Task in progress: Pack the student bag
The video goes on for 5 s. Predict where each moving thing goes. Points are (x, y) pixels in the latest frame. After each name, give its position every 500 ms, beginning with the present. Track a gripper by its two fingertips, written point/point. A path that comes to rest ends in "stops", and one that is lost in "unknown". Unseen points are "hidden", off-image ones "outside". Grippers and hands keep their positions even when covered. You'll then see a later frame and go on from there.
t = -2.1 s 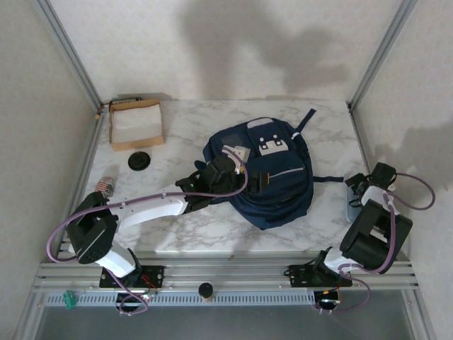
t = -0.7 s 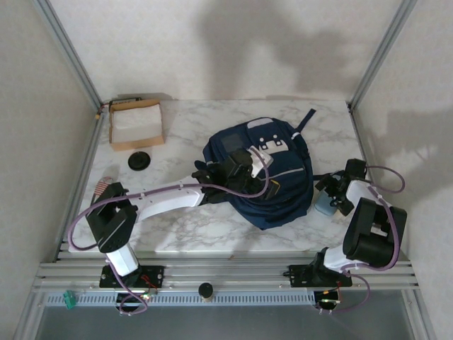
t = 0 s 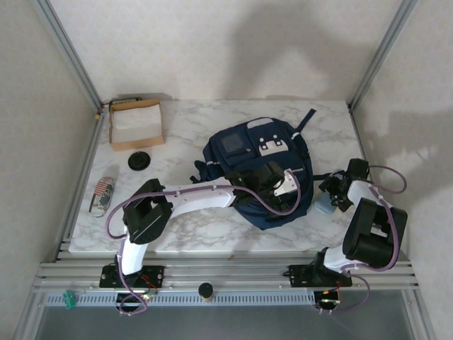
navy blue backpack: (262, 170) (262, 170) (261, 170) (259, 167) (263, 169) (263, 169) (263, 169) (269, 166) (272, 166) (273, 165) (274, 161)
light blue pencil case: (331, 193) (337, 182) (331, 170) (313, 173) (273, 174) (270, 171) hidden hidden hidden hidden hidden
robot's left gripper: (276, 181)/(286, 205) (275, 174)/(282, 190) (280, 188)/(280, 188) (277, 153)/(277, 154) (279, 141)/(279, 141) (279, 141)/(279, 141) (284, 144)/(284, 144) (290, 140)/(291, 140) (300, 147)/(309, 148) (220, 139)/(231, 137) (220, 155)/(231, 153)
robot's right gripper: (324, 189)/(337, 202) (331, 177)/(342, 190) (326, 164)/(337, 176) (305, 169)/(317, 179) (266, 169)/(280, 182) (270, 173)/(279, 182) (259, 164)/(261, 167) (284, 155)/(289, 163) (317, 145)/(326, 155) (246, 188)/(259, 191) (260, 183)/(273, 187)

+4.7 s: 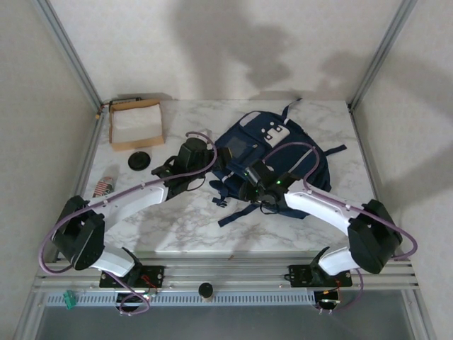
navy blue backpack: (273, 164) (276, 159) (279, 153) (280, 152) (280, 152) (280, 152) (272, 149) (247, 145) (238, 143) stops
robot's left gripper: (217, 154)/(228, 152) (224, 159)/(235, 156) (231, 161)/(241, 158) (231, 161)/(242, 158) (234, 166)/(246, 162) (243, 174)/(253, 166) (236, 158)/(236, 158) (199, 137)/(199, 137) (212, 156)/(217, 150) (218, 160)/(223, 154) (219, 163)/(225, 156)
robot's right gripper: (245, 194)/(258, 198) (267, 177)/(279, 182) (265, 182)/(275, 185) (266, 177)/(276, 180) (270, 177)/(274, 178) (272, 178)/(273, 178) (281, 181)/(281, 181) (289, 177)/(290, 177) (251, 178)/(261, 178) (249, 179)/(256, 180) (249, 180)/(255, 181)

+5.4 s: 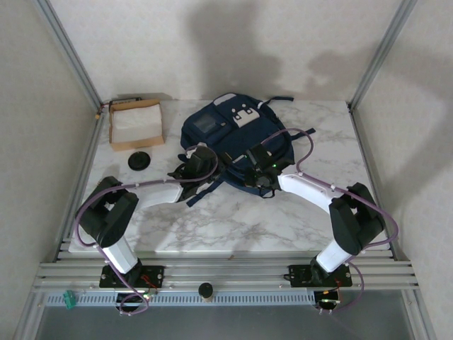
navy blue backpack: (239, 143) (239, 143) (231, 147) (225, 147) (219, 146) (216, 146) (216, 145) (216, 145) (215, 141) stops
robot's left gripper: (222, 165)/(228, 159) (239, 172)/(241, 167) (224, 165)/(224, 165) (182, 155)/(184, 153) (188, 161)/(192, 157) (204, 172)/(207, 168) (204, 172)/(207, 168) (202, 173)/(207, 167) (199, 176)/(206, 164) (205, 169)/(207, 161) (210, 160)/(210, 157)
robot's right gripper: (252, 181)/(254, 181) (254, 178)/(254, 178) (267, 170)/(267, 170) (245, 181)/(246, 181) (227, 178)/(238, 175) (226, 177)/(240, 173) (224, 183)/(235, 179) (223, 180)/(234, 176) (219, 156)/(231, 153) (220, 154)/(231, 152) (219, 151)/(229, 149)

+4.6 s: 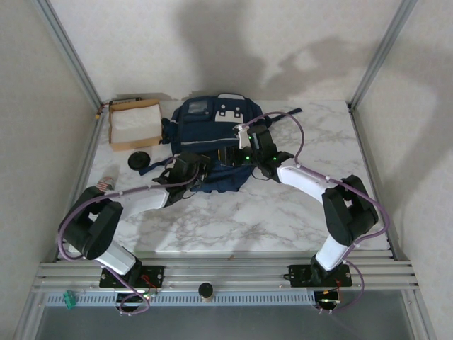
robot's left gripper: (205, 169)/(207, 160) (210, 158)/(210, 157) (209, 156)/(209, 155) (208, 154)/(208, 154) (205, 155)/(205, 155) (199, 160)/(199, 159) (199, 159)/(199, 159) (198, 158)/(199, 158) (199, 158)/(199, 158) (200, 157)/(200, 156) (203, 155)/(204, 154)
robot's right gripper: (220, 153)/(230, 151) (219, 150)/(230, 148) (227, 159)/(240, 156) (229, 156)/(246, 158) (221, 151)/(239, 148) (221, 160)/(229, 155) (211, 178)/(219, 168) (218, 173)/(223, 166) (220, 171)/(224, 165) (220, 168)/(223, 165) (229, 167)/(230, 166)

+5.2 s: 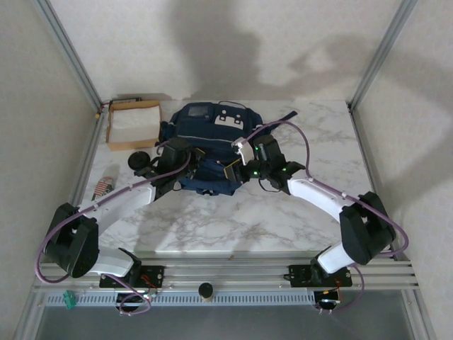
robot's left gripper: (201, 154)/(201, 154) (202, 153)/(202, 153) (202, 150)/(203, 150) (203, 151)/(203, 151) (204, 152)/(204, 151) (204, 150)/(204, 150) (200, 151)/(200, 151) (190, 154)/(191, 152) (212, 171)/(215, 163) (213, 179)/(214, 170) (213, 174)/(213, 173)
robot's right gripper: (225, 171)/(229, 168) (222, 164)/(229, 161) (222, 160)/(228, 156) (225, 162)/(229, 157) (221, 166)/(226, 159) (225, 159)/(225, 159) (234, 166)/(234, 165) (237, 171)/(237, 171) (229, 180)/(229, 179) stops

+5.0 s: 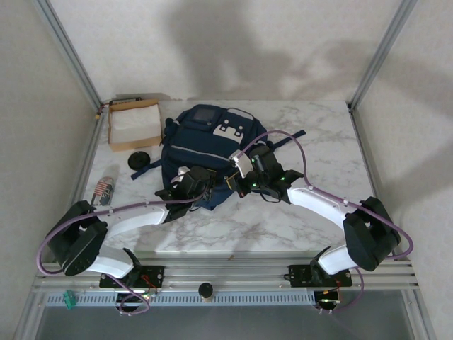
navy blue backpack: (212, 151) (205, 160) (206, 162) (207, 162) (208, 162) stops
robot's left gripper: (213, 174)/(213, 173) (200, 179)/(200, 178) (191, 181)/(191, 180) (188, 182)/(188, 182) (189, 181)/(189, 181) (190, 179)/(190, 178) (199, 182)/(208, 175) (214, 173)/(222, 168) (216, 175)/(222, 168) stops
robot's right gripper: (228, 182)/(229, 182) (241, 175)/(242, 175) (249, 174)/(249, 174) (240, 164)/(251, 165) (223, 169)/(233, 174) (227, 166)/(227, 166) (227, 157)/(228, 157) stops

